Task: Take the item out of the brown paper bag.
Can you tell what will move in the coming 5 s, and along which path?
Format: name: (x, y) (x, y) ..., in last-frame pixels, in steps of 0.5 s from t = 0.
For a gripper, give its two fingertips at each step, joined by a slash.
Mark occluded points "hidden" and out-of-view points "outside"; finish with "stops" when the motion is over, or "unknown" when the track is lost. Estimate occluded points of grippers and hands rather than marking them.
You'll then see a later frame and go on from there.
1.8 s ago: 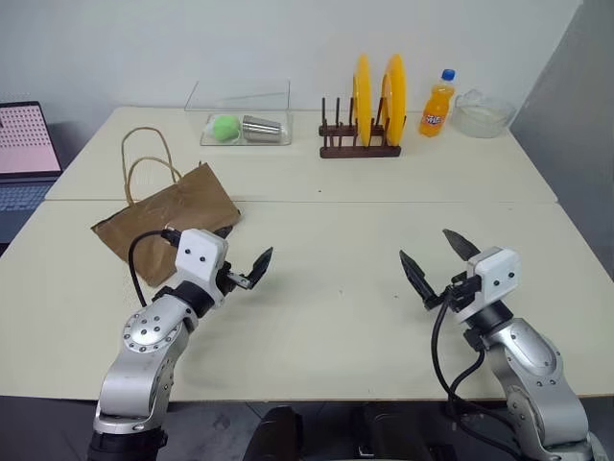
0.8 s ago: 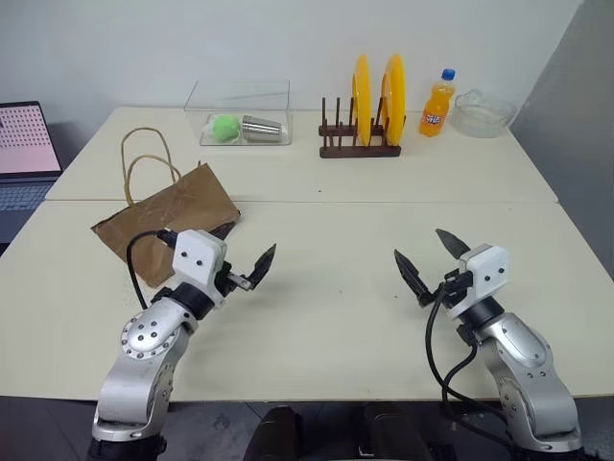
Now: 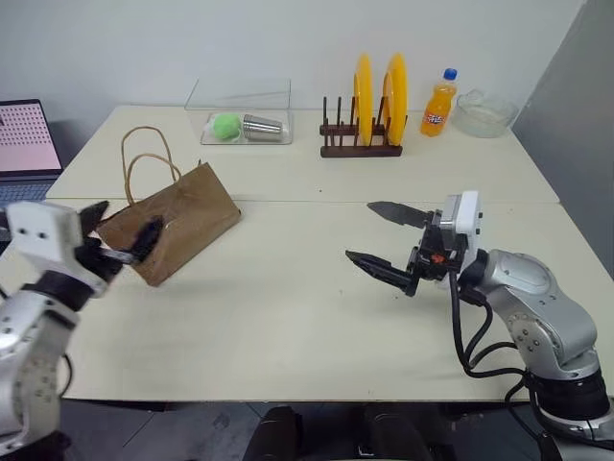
brown paper bag: (166, 217) (166, 217) (161, 219) (198, 203) (234, 186) (262, 184) (292, 183) (309, 192) (312, 189) (303, 189) (296, 192)
left gripper: (108, 201)/(160, 217) (106, 170)/(149, 187) (125, 137)/(157, 158) (173, 116)/(192, 130) (221, 94)/(227, 102) (281, 91)/(281, 98) (327, 87)/(327, 95) (339, 102)/(339, 109) (334, 106)/(334, 111) (320, 114)/(320, 119) (294, 119)/(310, 141)
right gripper: (345, 252)/(366, 205) (339, 258)/(360, 210) (342, 261)/(364, 212) (346, 267)/(369, 219) (351, 273)/(374, 227) (359, 279)/(385, 235) (367, 280)/(395, 240) (367, 281)/(397, 241) (365, 277)/(395, 239) (361, 273)/(393, 236) (357, 270)/(389, 233)

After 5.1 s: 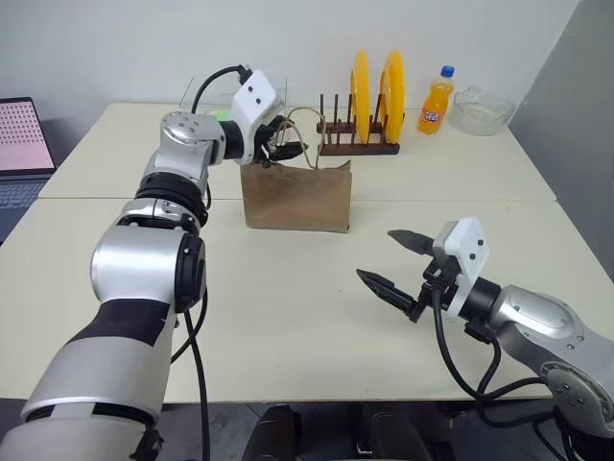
brown paper bag: (296, 192) (293, 193) (293, 193) (293, 193) (290, 205) (286, 240) (288, 248) stops
left gripper: (287, 118)/(308, 146) (243, 138)/(260, 165) (225, 195)/(250, 222) (221, 218)/(248, 241) (217, 235)/(243, 262) (224, 254)/(243, 286) (247, 269)/(249, 313) (282, 269)/(272, 317) (296, 273)/(283, 319) (293, 273)/(277, 318) (293, 281)/(274, 326)
right gripper: (356, 270)/(388, 232) (352, 247)/(377, 215) (346, 153)/(349, 143) (324, 170)/(326, 161) (323, 201)/(326, 193) (319, 230)/(318, 226) (337, 273)/(340, 256) (349, 314)/(356, 290) (355, 320)/(360, 295) (357, 326)/(362, 300) (357, 327)/(362, 302)

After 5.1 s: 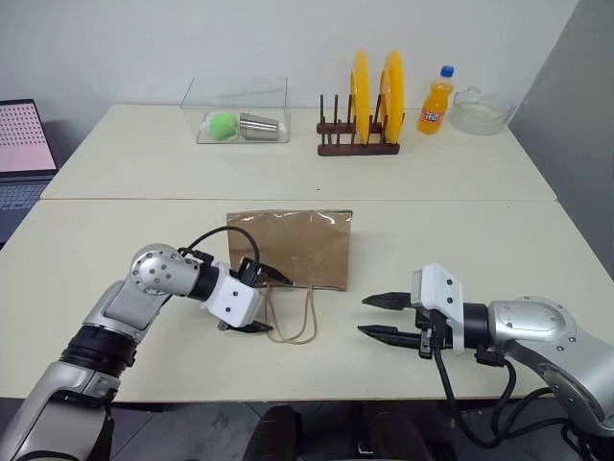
brown paper bag: (289, 253) (289, 253) (289, 248) (289, 243) (289, 240) (289, 237) (290, 233) (292, 230) stops
left gripper: (294, 283)/(273, 328) (302, 293)/(280, 330) (302, 285)/(290, 304) (303, 262)/(298, 273) (304, 248)/(302, 253) (307, 234)/(306, 239) (310, 221)/(310, 225) (314, 186)/(314, 191) (314, 140)/(314, 146) (314, 159)/(314, 165) (309, 158)/(309, 162)
right gripper: (357, 327)/(362, 302) (356, 324)/(361, 298) (341, 326)/(344, 300) (323, 328)/(323, 303) (306, 328)/(304, 305) (303, 323)/(301, 308) (299, 317)/(298, 310) (301, 317)/(300, 313) (303, 319)/(302, 315) (306, 284)/(310, 258) (276, 253)/(278, 227)

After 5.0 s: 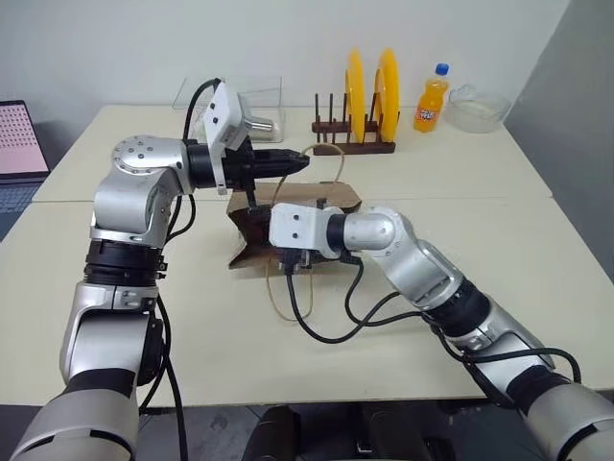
cola bottle with red cap: (295, 231) (295, 231) (295, 231) (295, 232) (296, 233) (296, 232) (289, 241) (280, 227) (324, 154) (445, 224) (454, 230)
left gripper: (309, 158)/(309, 162) (309, 157)/(309, 161) (306, 138)/(306, 144) (306, 140)/(306, 145) (306, 142)/(306, 147) (308, 142)/(308, 147) (305, 143)/(305, 149) stops
right gripper: (276, 253)/(278, 227) (281, 255)/(283, 226) (287, 249)/(286, 220) (288, 248)/(286, 219) (289, 247)/(287, 219) (289, 245)/(287, 220) (287, 255)/(283, 228) (283, 251)/(280, 204) (315, 191)/(323, 142) (448, 237)/(453, 212) (449, 244)/(455, 214)

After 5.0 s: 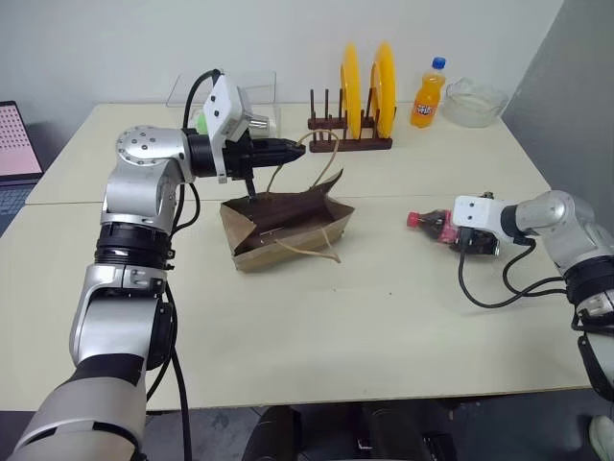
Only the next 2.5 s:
left gripper: (305, 147)/(305, 152) (300, 145)/(300, 150) (279, 130)/(286, 147) (235, 124)/(263, 157) (185, 178)/(229, 195) (180, 231)/(228, 240)
right gripper: (449, 244)/(455, 214) (450, 240)/(461, 195) (363, 237)/(395, 190) (354, 228)/(389, 183) (374, 221)/(414, 184) (389, 231)/(432, 205)

